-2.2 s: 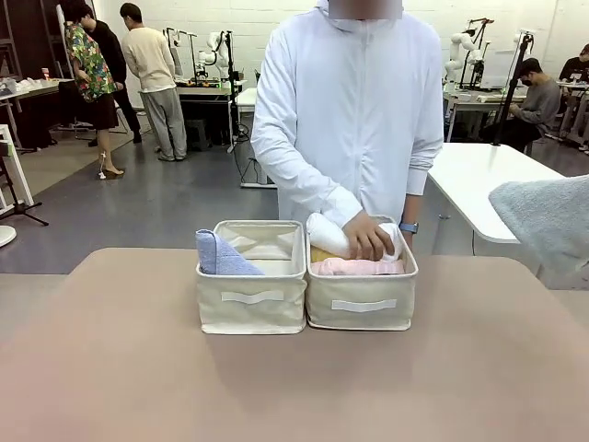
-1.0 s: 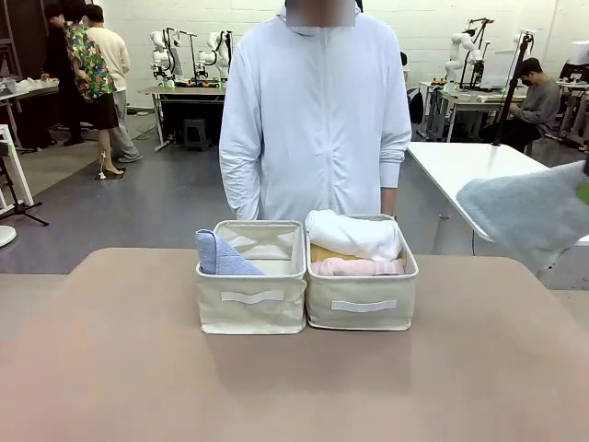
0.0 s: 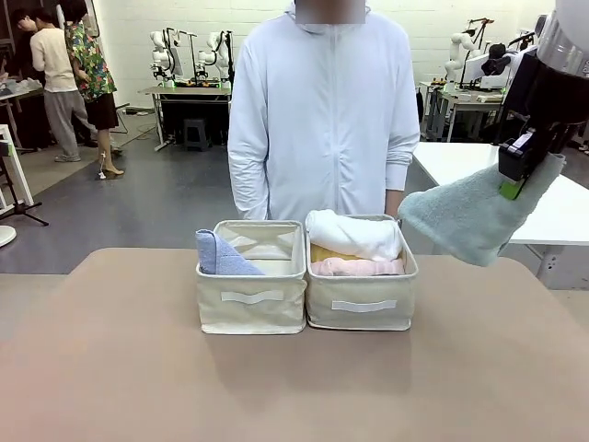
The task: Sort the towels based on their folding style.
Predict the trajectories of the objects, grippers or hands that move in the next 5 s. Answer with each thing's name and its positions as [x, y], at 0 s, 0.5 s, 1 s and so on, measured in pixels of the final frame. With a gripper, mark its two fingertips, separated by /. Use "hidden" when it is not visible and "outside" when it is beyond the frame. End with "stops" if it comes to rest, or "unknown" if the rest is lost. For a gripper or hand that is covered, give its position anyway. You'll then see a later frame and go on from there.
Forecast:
green triangle-folded towel: [479, 210] [415, 200] [351, 190] [311, 189] [282, 191] [278, 198] [275, 218] [273, 240] [272, 251] stops
robot's right gripper: [516, 191]/[508, 195] [486, 189]/[479, 194] [378, 169]/[373, 174] [317, 164]/[315, 168] [307, 166]/[305, 171] [306, 169]/[303, 174] [296, 196]/[295, 200] [295, 213]/[293, 217] [287, 231]/[285, 234] [280, 245]/[279, 249] [279, 244]/[277, 252]

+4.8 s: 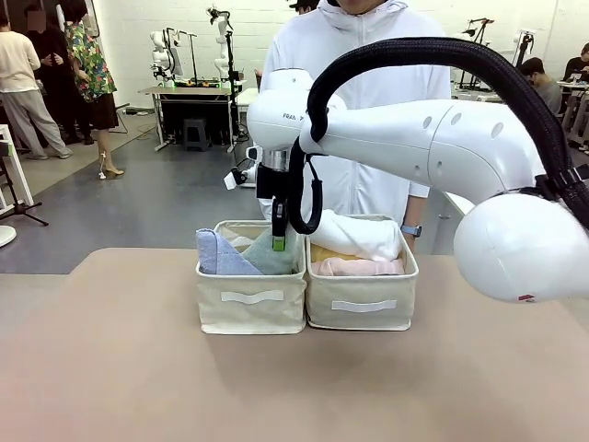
robot's right gripper: [279, 246]/[278, 251] [281, 238]/[277, 252] [280, 234]/[276, 249] [287, 201]/[281, 217] [346, 144]/[326, 157] [431, 169]/[402, 190] [463, 212]/[433, 238] [462, 206]/[432, 232] [511, 154]/[511, 167] [587, 124]/outside [587, 145]/outside

